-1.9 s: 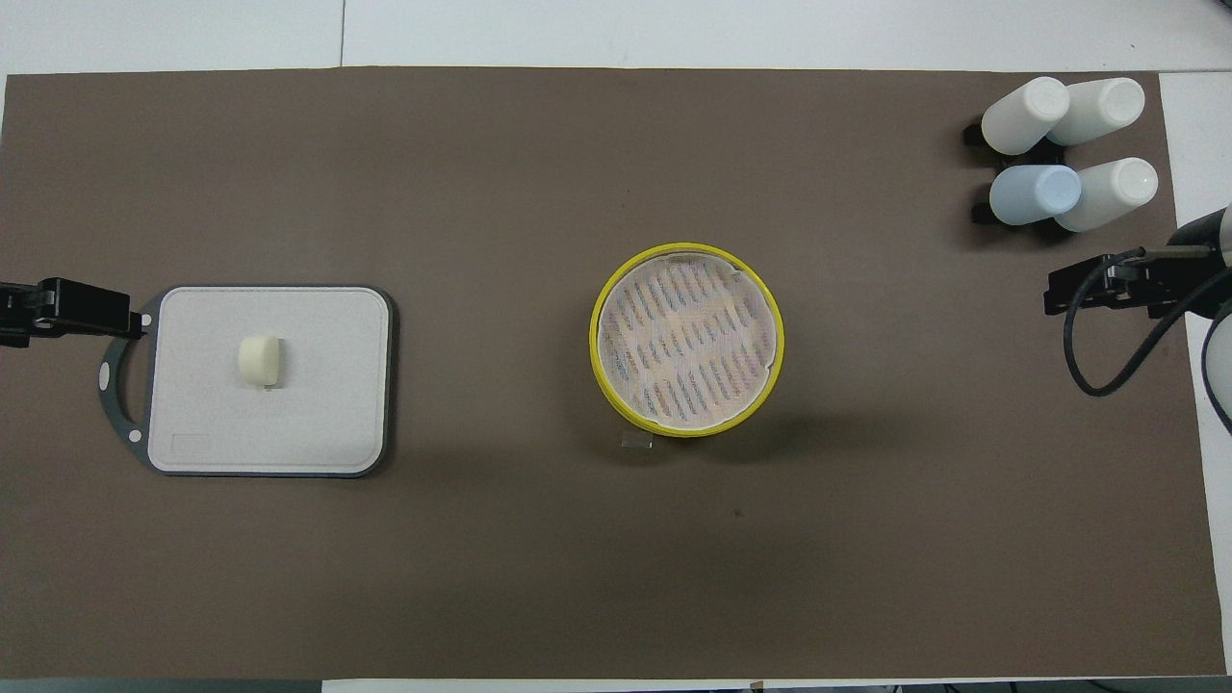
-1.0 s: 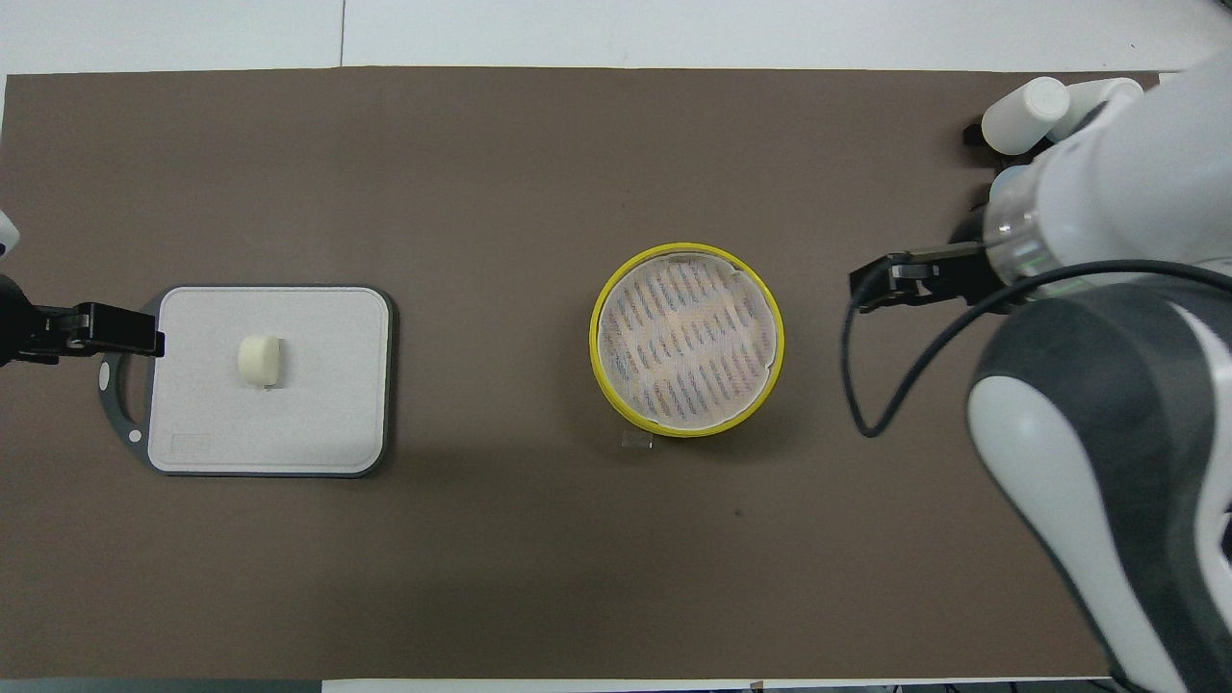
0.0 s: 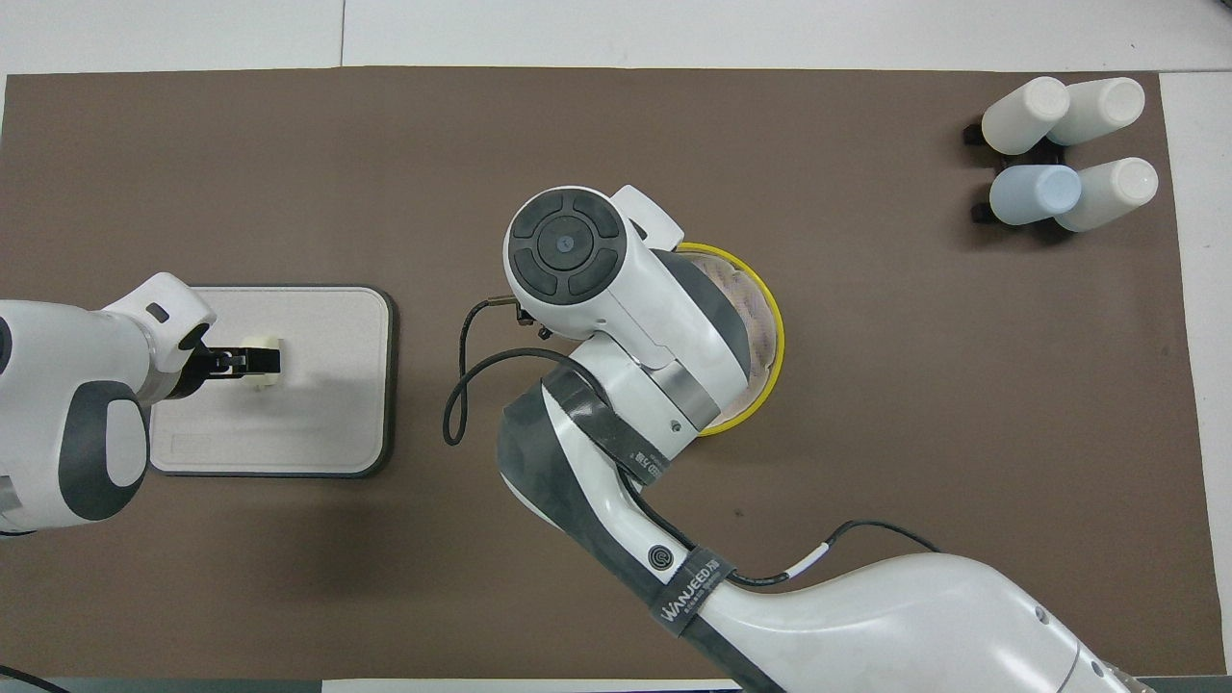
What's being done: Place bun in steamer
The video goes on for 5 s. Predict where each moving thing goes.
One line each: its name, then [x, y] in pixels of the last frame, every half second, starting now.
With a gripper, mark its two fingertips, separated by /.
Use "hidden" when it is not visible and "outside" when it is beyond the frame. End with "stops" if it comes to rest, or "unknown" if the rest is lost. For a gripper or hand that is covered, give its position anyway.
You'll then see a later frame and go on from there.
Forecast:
small white bun: [260, 360] [260, 360] [260, 360] [260, 360] [256, 327] [313, 310] [398, 307] hidden hidden hidden [670, 335]
translucent yellow-rimmed steamer lid: [687, 339] [687, 339] [687, 339] [687, 339] [692, 338] [727, 312] hidden hidden hidden hidden hidden
robot's left gripper: [269, 361]/[199, 366] [279, 347]/[211, 353] [281, 350]/[235, 354] [268, 351]/[253, 352] [268, 315]/[248, 317] [324, 294]/[304, 298] [362, 291]/[342, 296] [574, 302]/[555, 309] [673, 327]/[656, 332] [683, 323]/[649, 334] [667, 291]/[598, 318]
robot's right gripper: [637, 310]/[559, 314] [631, 331]/[561, 337] [630, 344]/[576, 348] [626, 348]/[576, 352] [602, 350]/[594, 351] [622, 327]/[614, 328] [773, 273]/[765, 274] [830, 276]/[822, 278] stops

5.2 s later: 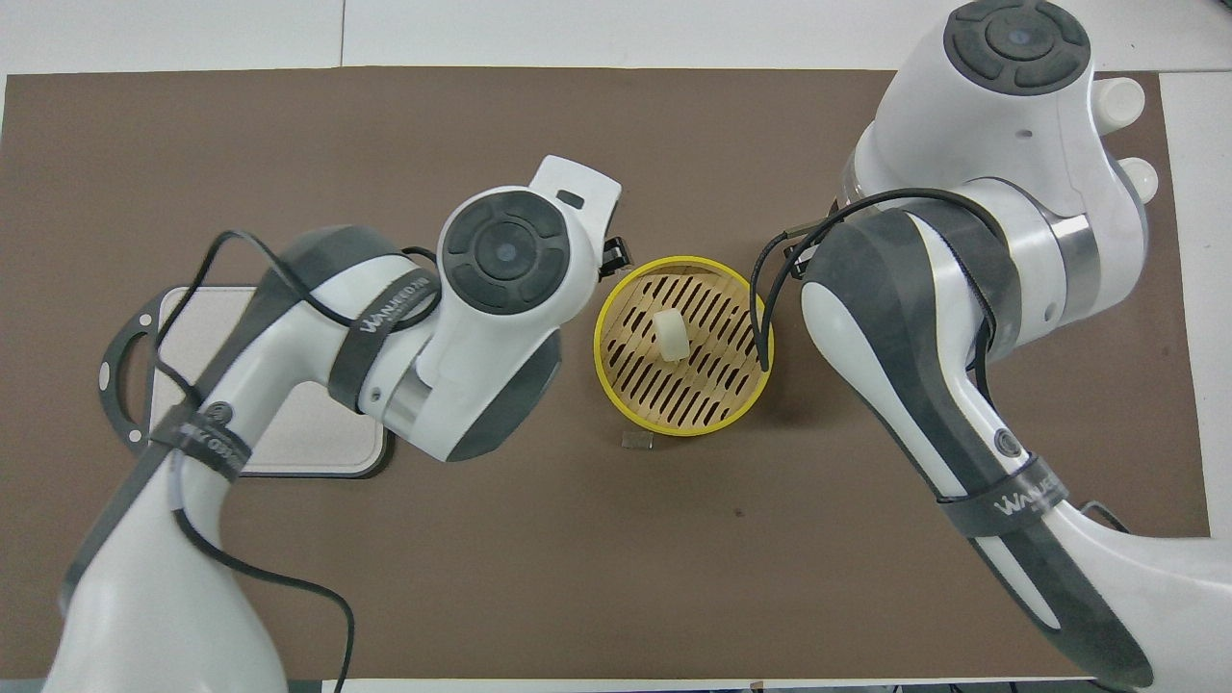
translucent yellow-rimmed steamer lid: hidden hidden [691, 312] [697, 319] [694, 327] [691, 331] stops
robot's left gripper: [598, 265]/[523, 296] [357, 228]/[270, 257] [159, 267]/[58, 283] [157, 314]/[56, 327] [157, 305]/[56, 319] stops
robot's right gripper: [835, 275]/[827, 277] [685, 286]/[677, 287] [596, 331]/[589, 332] [604, 336]/[597, 337] [605, 343]/[598, 344] [601, 343]/[593, 344] [603, 347]/[595, 348] [600, 346]/[591, 347] [618, 343]/[573, 349] [699, 314]/[620, 315] [890, 291]/[801, 285]

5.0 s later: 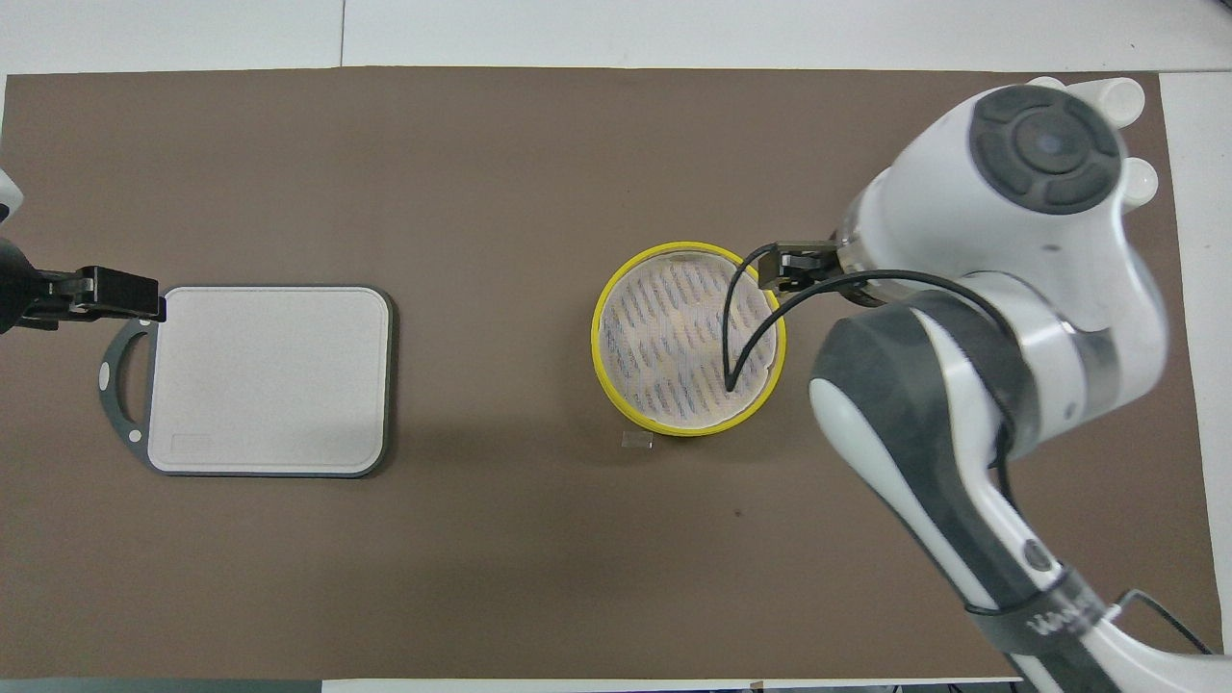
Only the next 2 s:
robot's right gripper: [867, 291]/[779, 285] [1101, 326]/[1000, 320] [1171, 359]/[1064, 352] [1178, 344]/[1073, 339] [1194, 341]/[1087, 341]

